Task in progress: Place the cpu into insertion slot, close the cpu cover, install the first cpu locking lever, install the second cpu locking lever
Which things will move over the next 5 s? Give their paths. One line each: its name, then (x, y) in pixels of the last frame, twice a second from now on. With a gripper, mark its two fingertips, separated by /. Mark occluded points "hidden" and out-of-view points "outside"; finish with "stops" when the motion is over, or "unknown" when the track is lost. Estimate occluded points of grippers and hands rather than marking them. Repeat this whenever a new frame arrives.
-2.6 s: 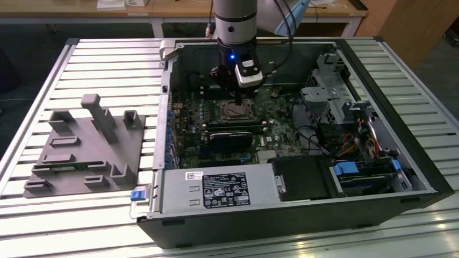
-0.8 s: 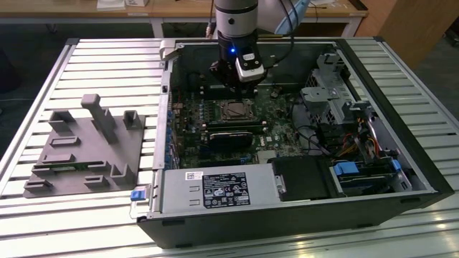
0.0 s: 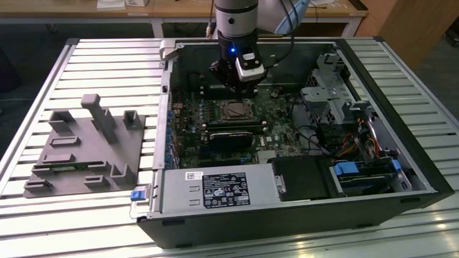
gripper: (240, 103)/(240, 103) (241, 104)/(240, 104) (241, 106)/(241, 106) (241, 108)/(241, 108) (241, 109)/(241, 109) (242, 110)/(242, 110) (242, 112)/(242, 112) (242, 115)/(242, 115) (241, 116)/(241, 116) stops

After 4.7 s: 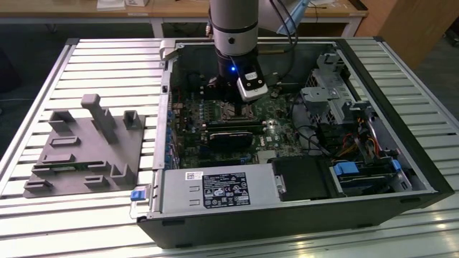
gripper: (240, 117)/(239, 117) (240, 117)/(239, 117) (239, 118)/(239, 118) (238, 119)/(237, 119) (237, 120)/(236, 119) (236, 120)/(236, 120) (235, 122)/(235, 122) (235, 123)/(234, 123) (233, 123)/(233, 123) stops

